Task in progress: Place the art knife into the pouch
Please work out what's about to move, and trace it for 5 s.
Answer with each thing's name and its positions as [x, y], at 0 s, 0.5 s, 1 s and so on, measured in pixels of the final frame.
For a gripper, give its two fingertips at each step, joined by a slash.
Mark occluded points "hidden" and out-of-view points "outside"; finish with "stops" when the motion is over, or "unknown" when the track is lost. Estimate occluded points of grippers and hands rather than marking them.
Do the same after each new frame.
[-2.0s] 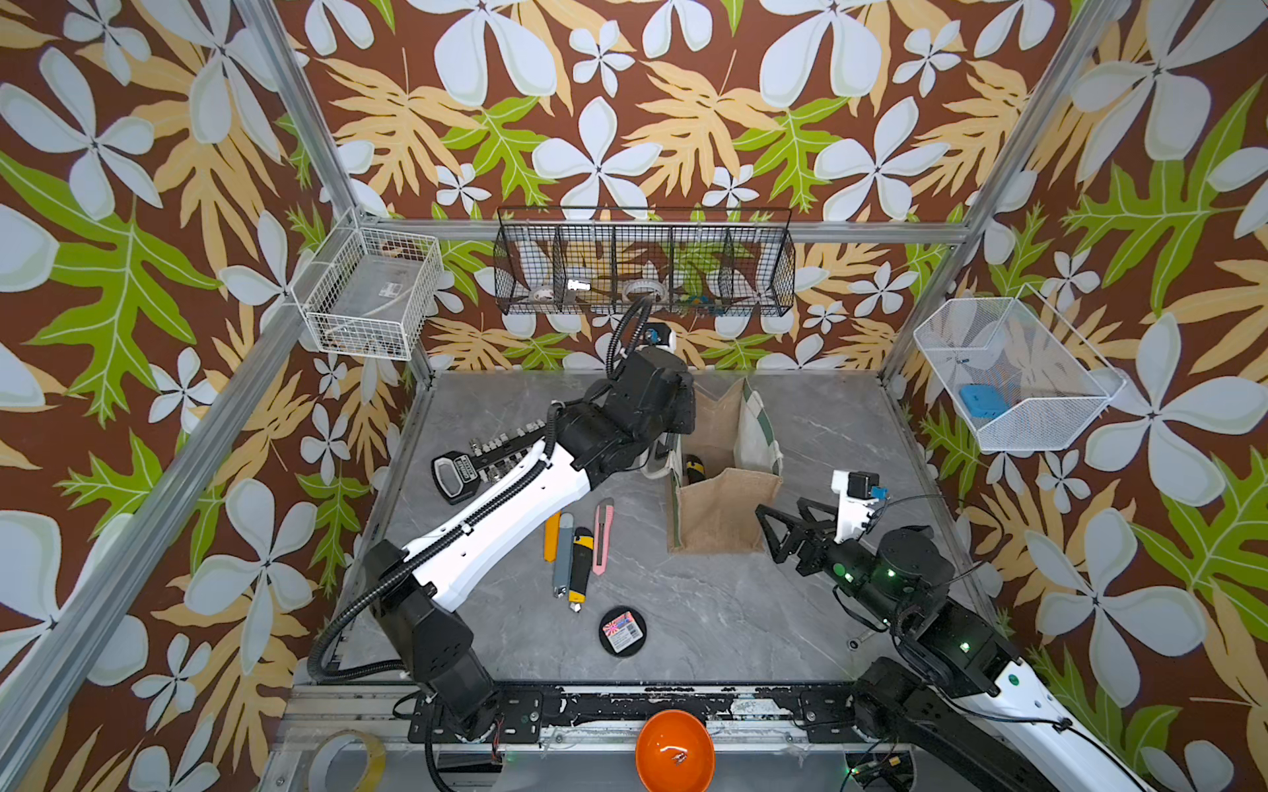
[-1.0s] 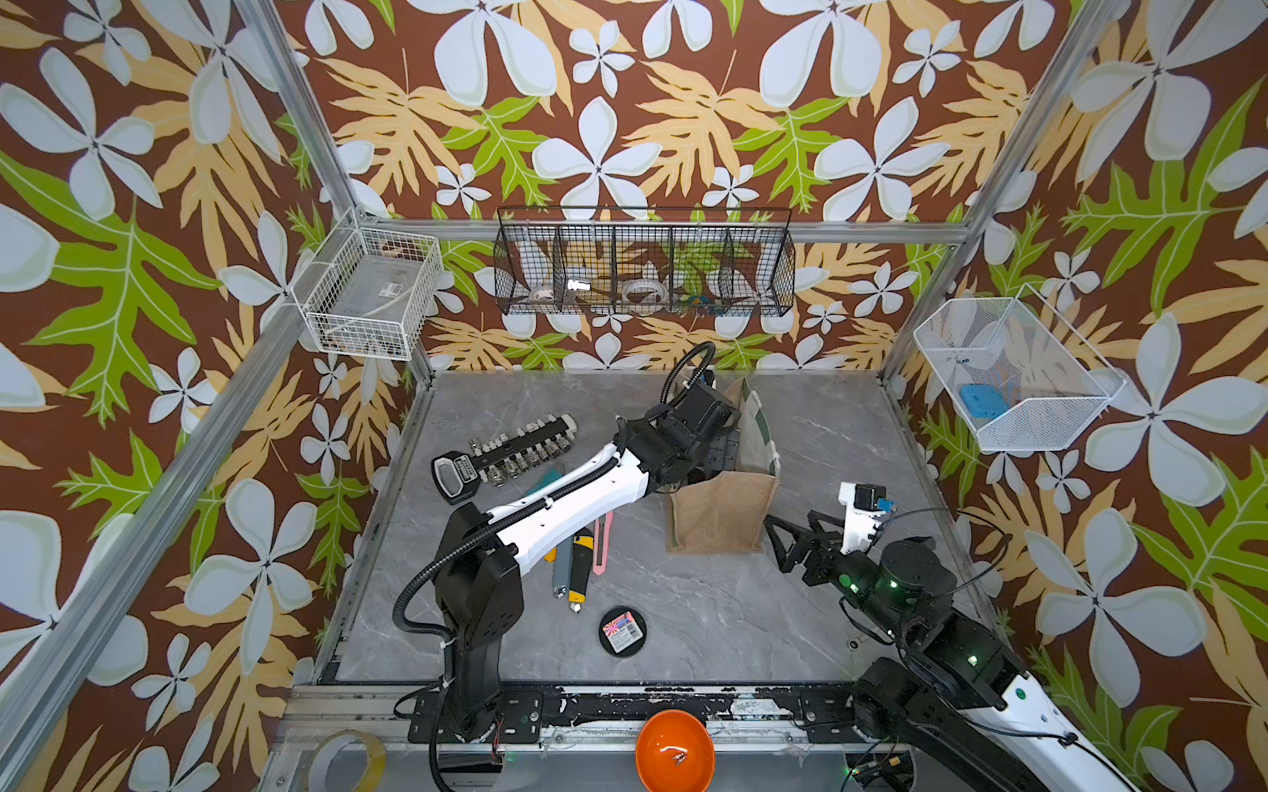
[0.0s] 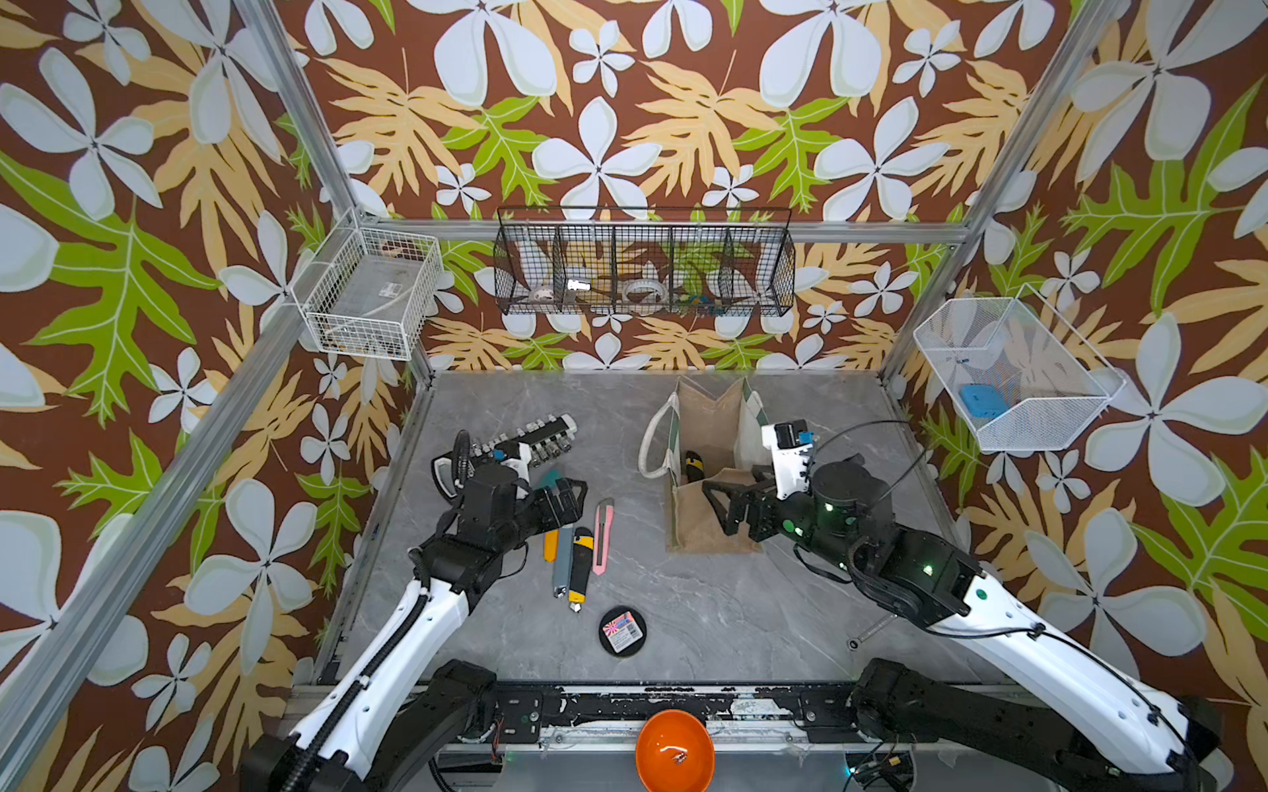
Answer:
robot's left gripper: [544, 498]/[586, 486] [547, 527]/[583, 512] [540, 532]/[574, 515] [526, 531]/[564, 513] [539, 535]/[574, 518] stops
robot's right gripper: [704, 486]/[751, 471] [612, 502]/[657, 479] [583, 501]/[621, 487] [585, 504]/[614, 498] [595, 515]/[617, 511] [593, 517]/[612, 514] [598, 518]/[614, 515] [598, 520]/[614, 517] [596, 508]/[613, 503] [586, 522]/[603, 515] [588, 527]/[605, 519]

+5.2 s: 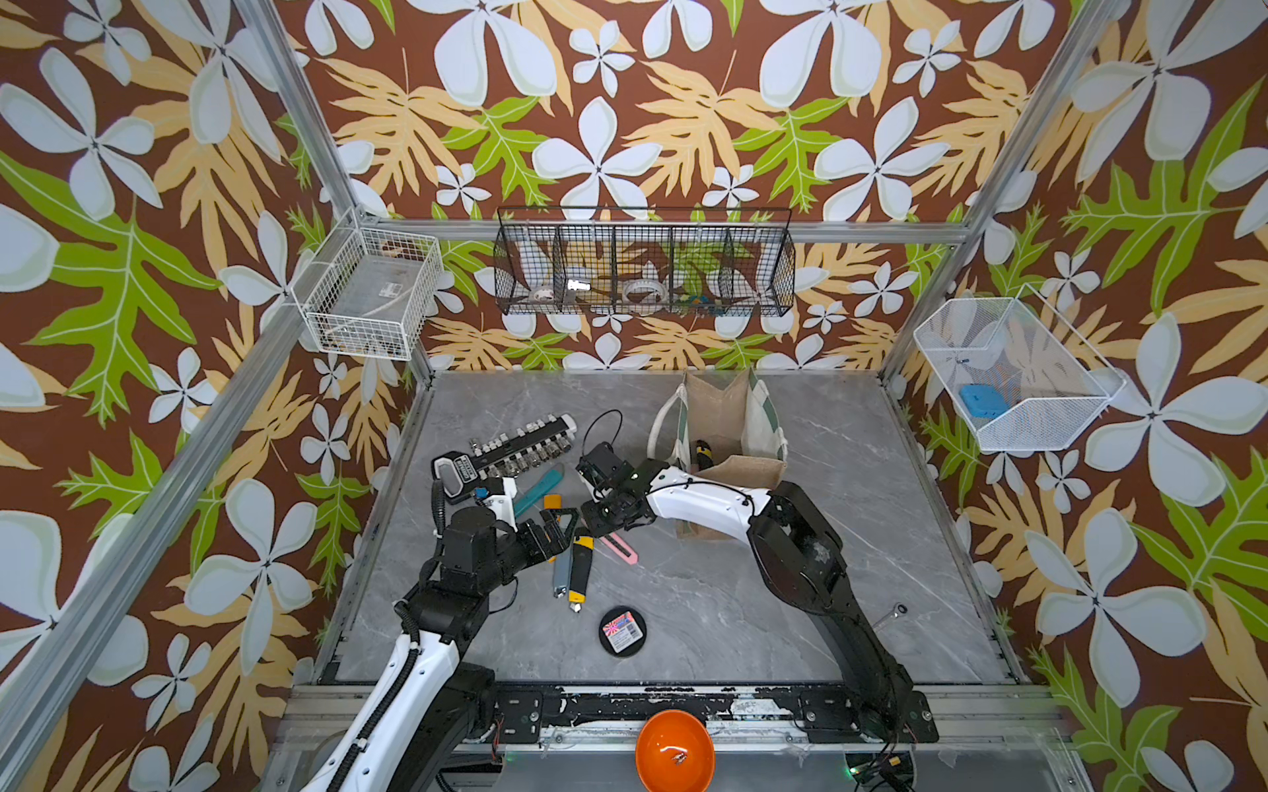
pink art knife: [610, 537] [610, 533] [608, 523] [609, 520] [615, 515] [620, 480] [630, 412] hidden hidden hidden [687, 463]
robot's left gripper: [541, 528]/[576, 512] [542, 529]/[577, 513] [542, 530]/[577, 514] [542, 526]/[578, 510] [542, 524]/[578, 508] [539, 513]/[576, 499] [542, 482]/[580, 468] [550, 471]/[588, 456] [553, 464]/[591, 449] [554, 465]/[592, 450] [543, 466]/[584, 452]
robot's right gripper: [589, 526]/[605, 519] [591, 524]/[606, 516] [592, 515]/[607, 508] [591, 508]/[605, 501] [599, 505]/[611, 500] [593, 471]/[606, 465] [611, 385]/[625, 381] [694, 386]/[708, 384] [708, 417]/[721, 417] [681, 445]/[723, 444] [687, 413]/[740, 410]

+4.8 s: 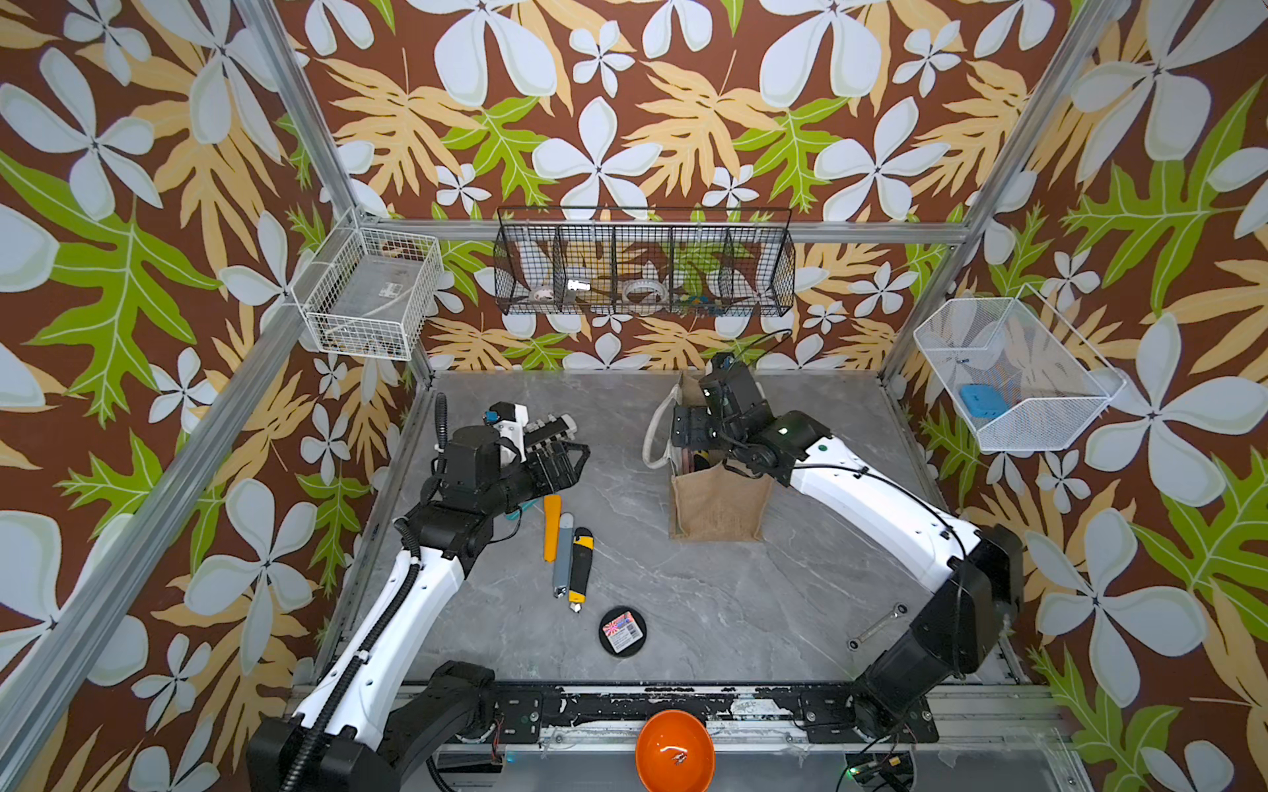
robot's left gripper: [549, 463]/[587, 449] [539, 485]/[579, 472] [558, 520]/[596, 509] [558, 528]/[599, 517] [556, 551]/[593, 541] [572, 548]/[604, 543] [573, 547]/[604, 542] [584, 543]/[610, 540] stops
robot's right gripper: [675, 419]/[728, 418] [716, 435]/[770, 430] [736, 502]/[782, 493] [723, 520]/[762, 514] [726, 523]/[763, 521] [728, 524]/[765, 523] [730, 526]/[766, 525] [731, 525]/[768, 524] [734, 524]/[772, 524] stops

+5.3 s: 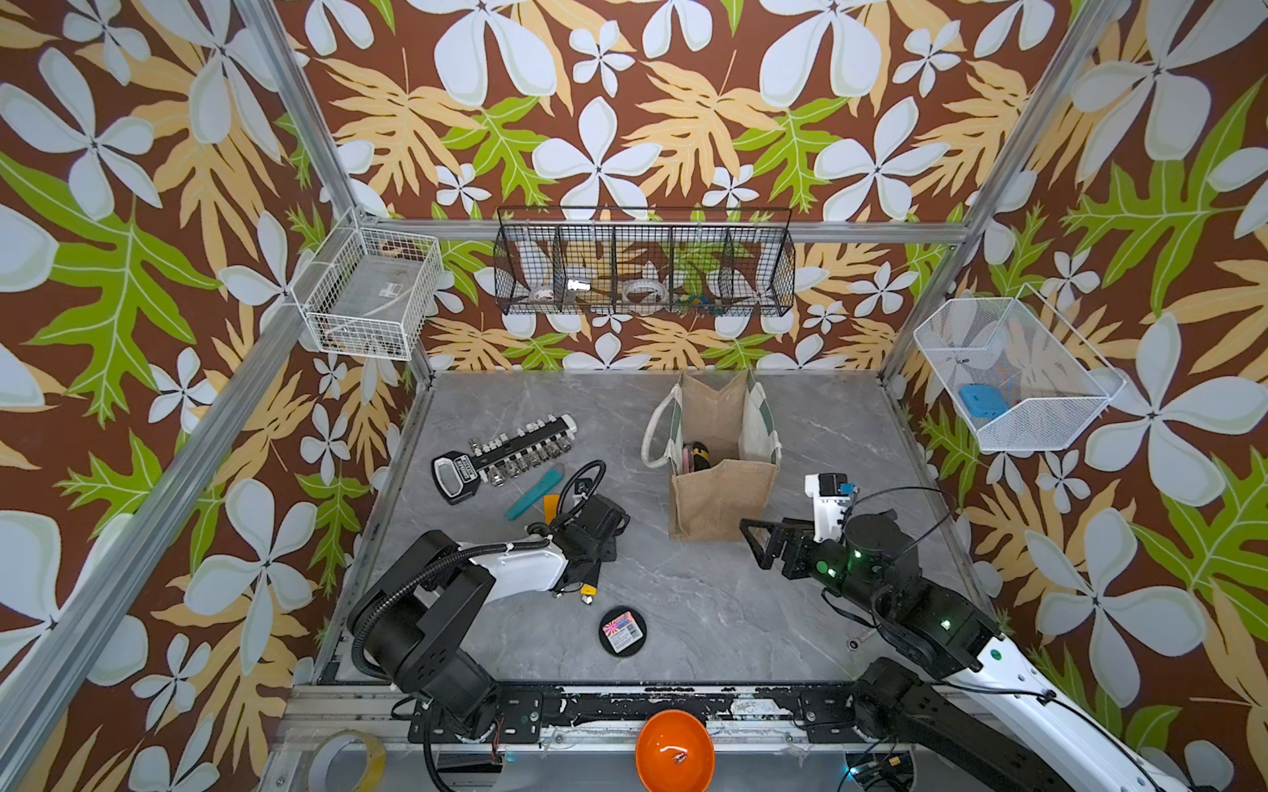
black and yellow art knife: [594, 562] [595, 560] [617, 506] [662, 447] [701, 427] [707, 441] [709, 456] stops
robot's left gripper: [585, 539]/[604, 538] [588, 536]/[608, 536] [609, 470]/[630, 470] [665, 410]/[688, 412] [704, 394]/[727, 398] [701, 419]/[728, 425] [680, 404]/[735, 416] [625, 433]/[682, 441] [541, 505]/[596, 501] [543, 529]/[592, 522] [555, 535]/[590, 531]
robot's right gripper: [741, 523]/[781, 523] [740, 514]/[780, 511] [753, 499]/[797, 496] [752, 501]/[798, 497] [756, 510]/[801, 507] [752, 514]/[797, 512] [748, 517]/[792, 515] [743, 518]/[788, 515] [733, 522]/[775, 515] stops

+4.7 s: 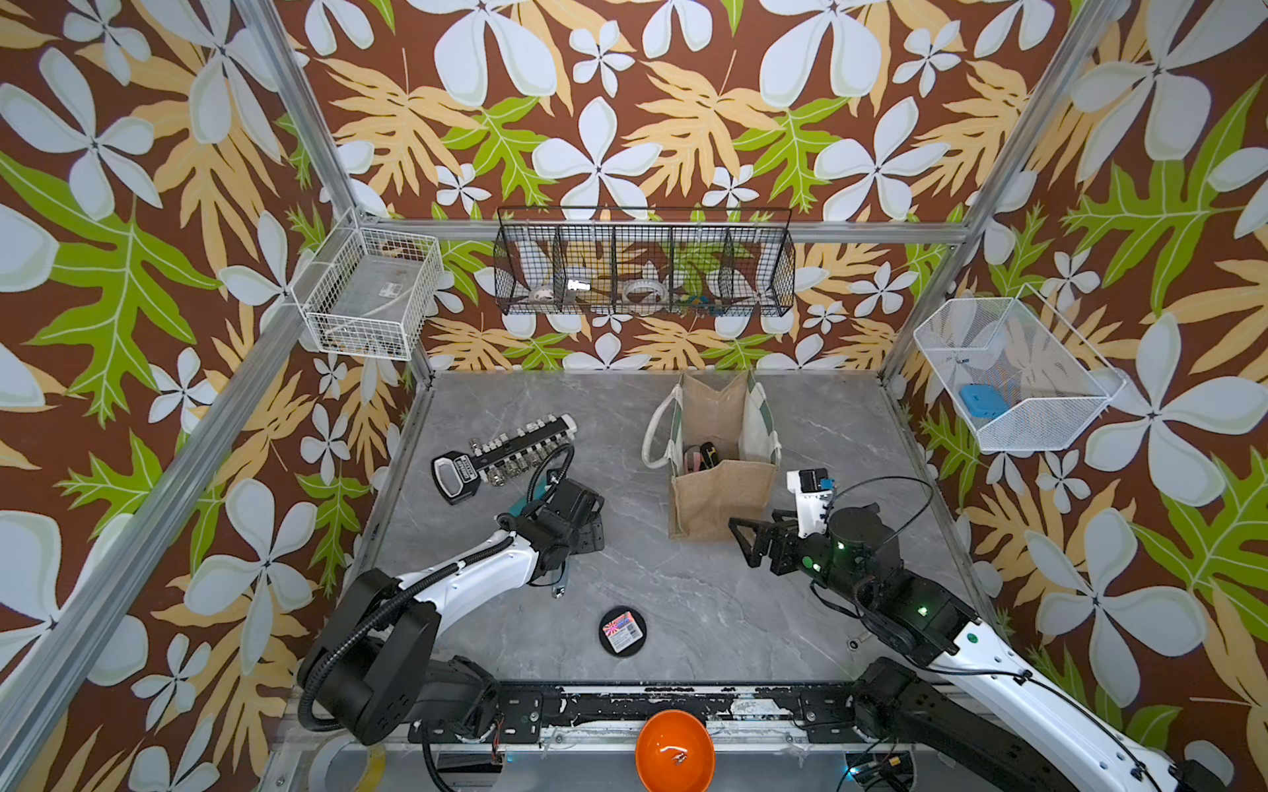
grey-blue art knife: [563, 554] [563, 554] [568, 554] [576, 554] [581, 556] [587, 549] [593, 538] [599, 529] [619, 507] [654, 480] [688, 453]
robot's left gripper: [550, 533]/[593, 527] [555, 536]/[587, 533] [564, 534]/[584, 532] [570, 530]/[585, 529] [573, 530]/[587, 530] [582, 527]/[596, 527] [587, 517]/[602, 516] [595, 498]/[611, 498] [612, 472]/[628, 473] [651, 438]/[667, 440] [694, 414]/[711, 417]

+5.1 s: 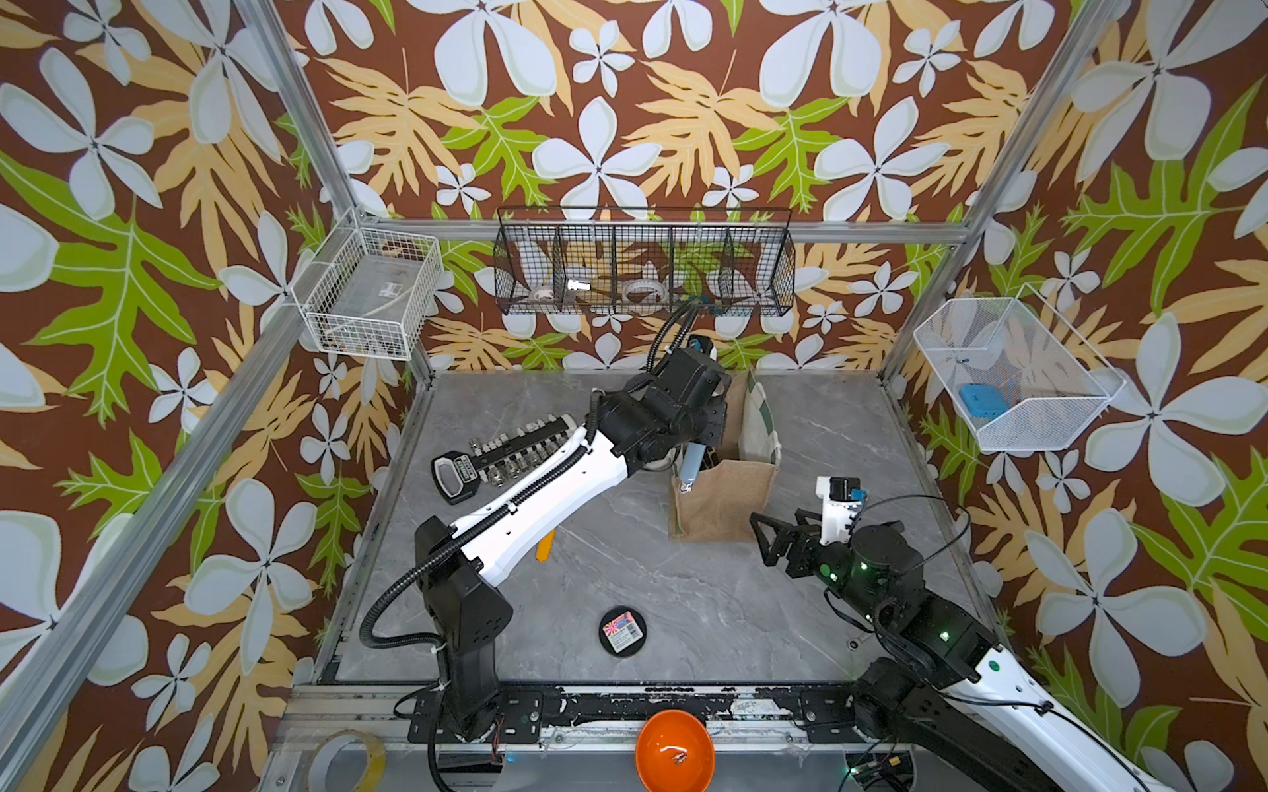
robot's left gripper: [702, 410]/[719, 413] [724, 389]/[741, 393] [712, 407]/[727, 412] [706, 427]/[738, 439] [686, 385]/[742, 400] [587, 447]/[641, 451] [538, 529]/[584, 517] [534, 529]/[580, 516] [537, 520]/[575, 509] [545, 510]/[573, 503] [552, 505]/[568, 501]
robot's right gripper: [752, 517]/[795, 514] [755, 520]/[798, 517] [754, 523]/[797, 522] [748, 524]/[792, 523] [743, 512]/[789, 509] [700, 505]/[747, 490] [654, 509]/[699, 491] [654, 516]/[696, 499] [674, 511]/[719, 499] stops

